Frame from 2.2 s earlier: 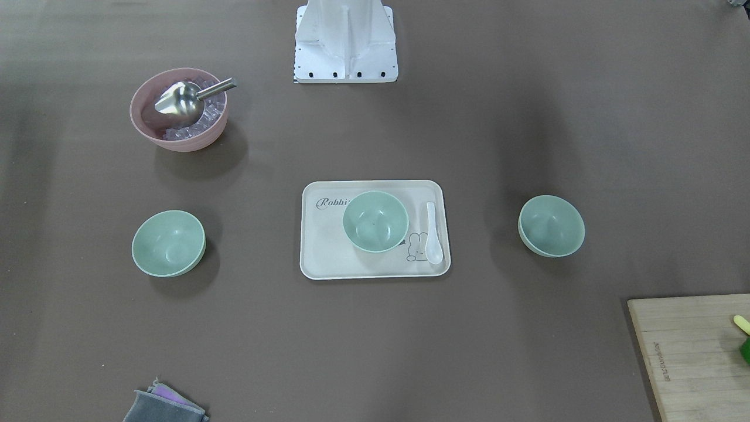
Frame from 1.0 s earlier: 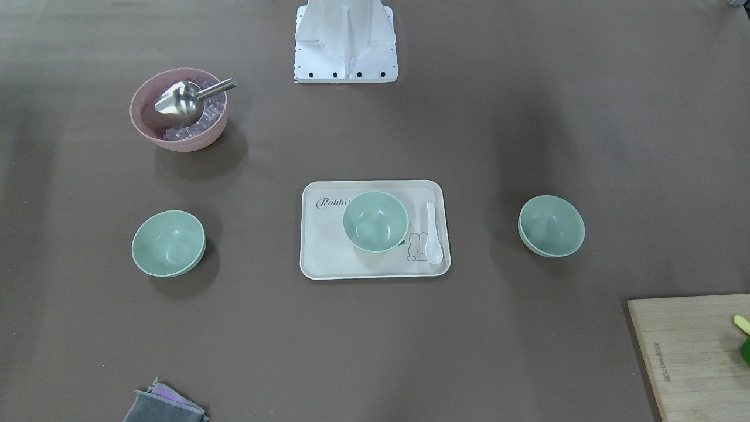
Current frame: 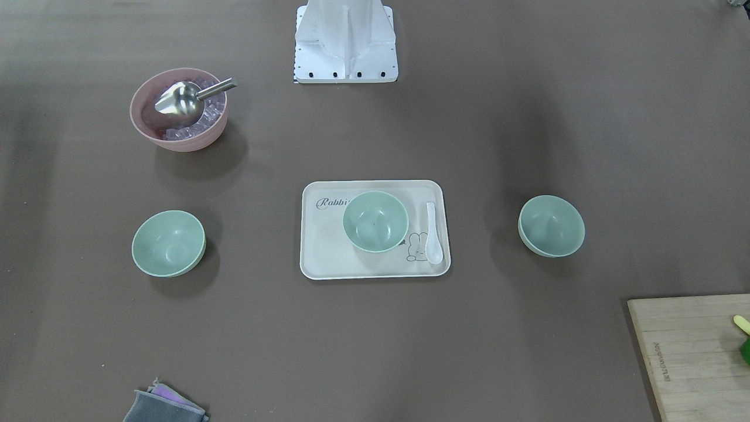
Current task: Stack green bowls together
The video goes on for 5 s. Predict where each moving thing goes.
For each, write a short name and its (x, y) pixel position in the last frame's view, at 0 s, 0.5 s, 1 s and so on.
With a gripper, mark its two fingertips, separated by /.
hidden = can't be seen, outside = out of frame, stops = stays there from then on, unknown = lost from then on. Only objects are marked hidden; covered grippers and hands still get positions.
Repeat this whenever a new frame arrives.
robot's left gripper: outside outside outside outside outside outside outside outside/(735, 196) (704, 213)/(663, 213) (656, 231)/(617, 232) (620, 241)/(585, 241)

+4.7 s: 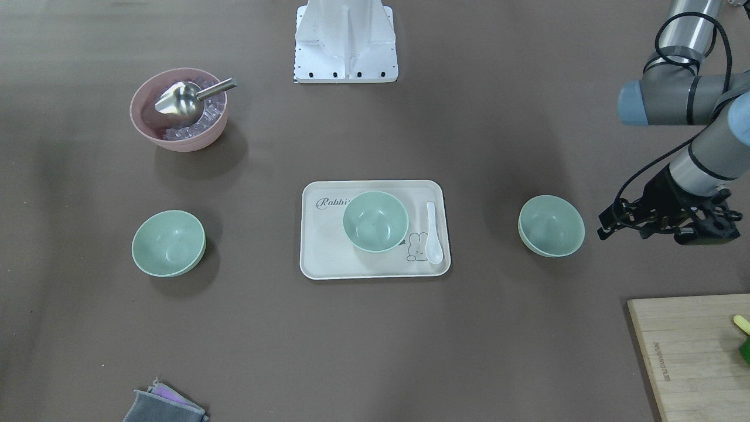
green bowl: (551, 226) (551, 226) (551, 226) (550, 226) (550, 226) (544, 226) (538, 225) (518, 227) (477, 232) (422, 230) (404, 226)
robot's left gripper: (641, 236)/(602, 237) (611, 240)/(577, 240) (591, 237)/(569, 237) (583, 236)/(572, 236) (583, 235)/(571, 235) (578, 232)/(575, 232) (573, 224)/(571, 224) (550, 229)/(549, 229) (506, 230)/(504, 231) (456, 226)/(455, 226) (426, 219)/(425, 220)
robot's right gripper: outside (1, 197)/outside (9, 198)/outside (13, 198)/outside (15, 198)/outside (16, 198)/outside (17, 199)/outside (43, 214)/outside (93, 236)/(39, 248) (117, 251)/(66, 262) (151, 245)/(104, 253)

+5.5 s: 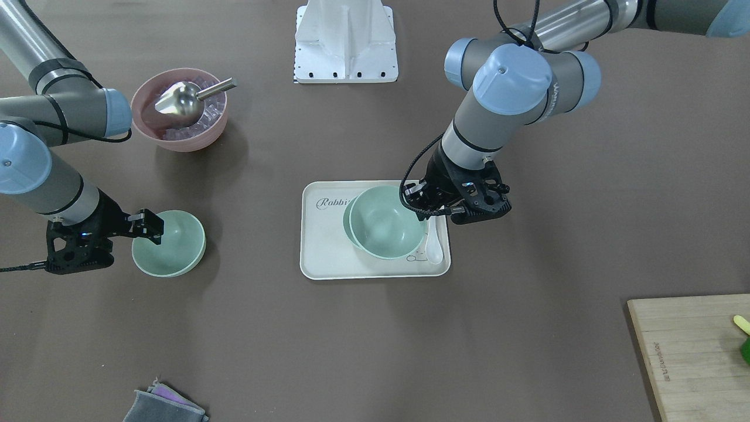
green bowl: (388, 222) (387, 220) (386, 219) (383, 214) (380, 209) (378, 208) (376, 207) (374, 206) (374, 209) stops
robot's left gripper: (421, 217)/(419, 218) (419, 216)/(418, 216) (420, 215)/(418, 215) (419, 215)/(417, 215) (413, 207)/(412, 207) (407, 195)/(405, 195) (407, 196)/(406, 197) (406, 201)/(404, 201) (406, 205)/(405, 205) (409, 208)/(407, 208) (409, 211)/(408, 211)
robot's right gripper: (160, 241)/(114, 248) (151, 244)/(129, 247) (143, 245)/(141, 246) (148, 241)/(146, 241) stops

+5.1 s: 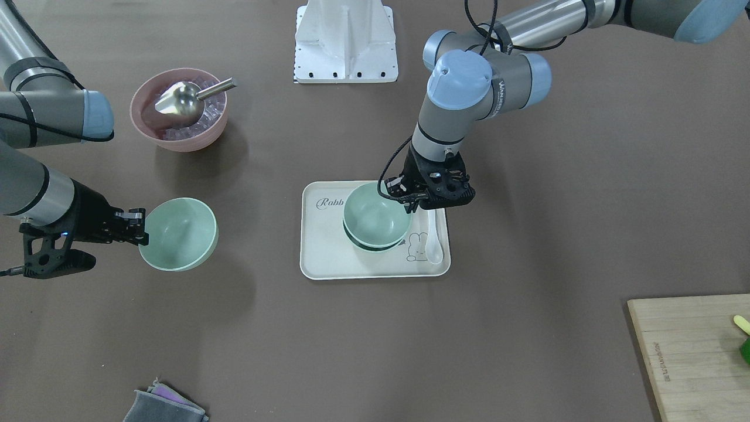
green bowl: (178, 234) (178, 234) (183, 235) (188, 235) (193, 236) (233, 232) (274, 222) (313, 211) (344, 203) (359, 204) (370, 203)
robot's left gripper: (408, 211)/(407, 211) (406, 213)/(404, 213) (406, 214)/(405, 214) (413, 215)/(397, 217) (447, 220)/(406, 225) (505, 220)/(461, 222) (567, 221)/(523, 220) (587, 223)/(543, 222) stops
robot's right gripper: (148, 241)/(145, 242) (147, 241)/(145, 242) (147, 241)/(145, 242) (148, 241)/(146, 242) (160, 241)/(158, 242) (198, 238)/(196, 238) (259, 226)/(257, 227) (294, 214)/(291, 214) (314, 206)/(311, 206) (330, 209)/(328, 210) (337, 206)/(335, 206)

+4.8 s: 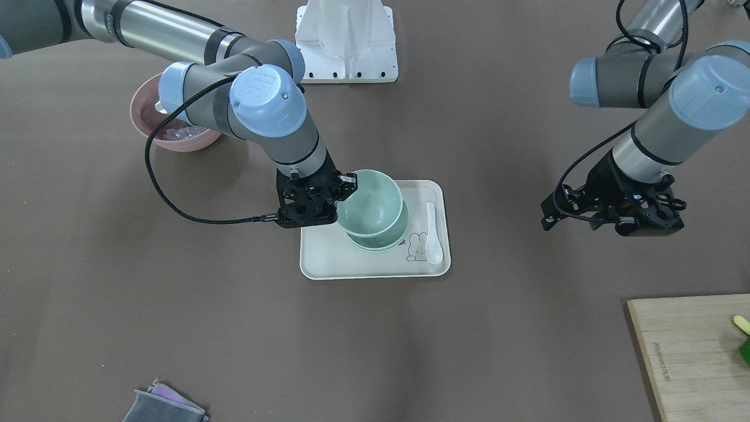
robot's right gripper: (335, 208)/(332, 208) (339, 205)/(337, 206) (341, 205)/(339, 206) (344, 208)/(342, 209) (343, 210)/(341, 210) (339, 216)/(337, 216) (338, 218)/(336, 218) (340, 220)/(338, 221) (341, 221)/(339, 221) (351, 218)/(332, 221) (362, 214)/(318, 220)

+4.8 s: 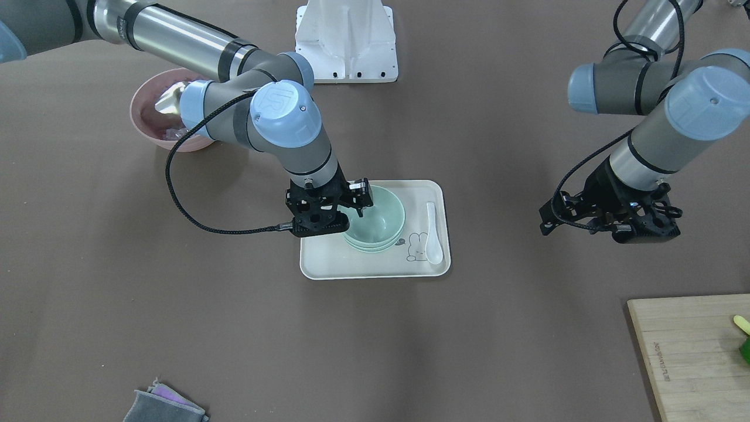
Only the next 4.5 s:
robot's left gripper: (587, 232)/(543, 232) (596, 233)/(552, 233) (654, 237)/(606, 237) (737, 227)/(684, 227) outside/(729, 213) outside/(739, 209) outside/(741, 204) outside outside outside
robot's right gripper: (360, 215)/(322, 220) (351, 218)/(307, 224) (270, 236)/(224, 244) (140, 254)/(91, 268) (33, 249)/outside outside outside outside outside outside

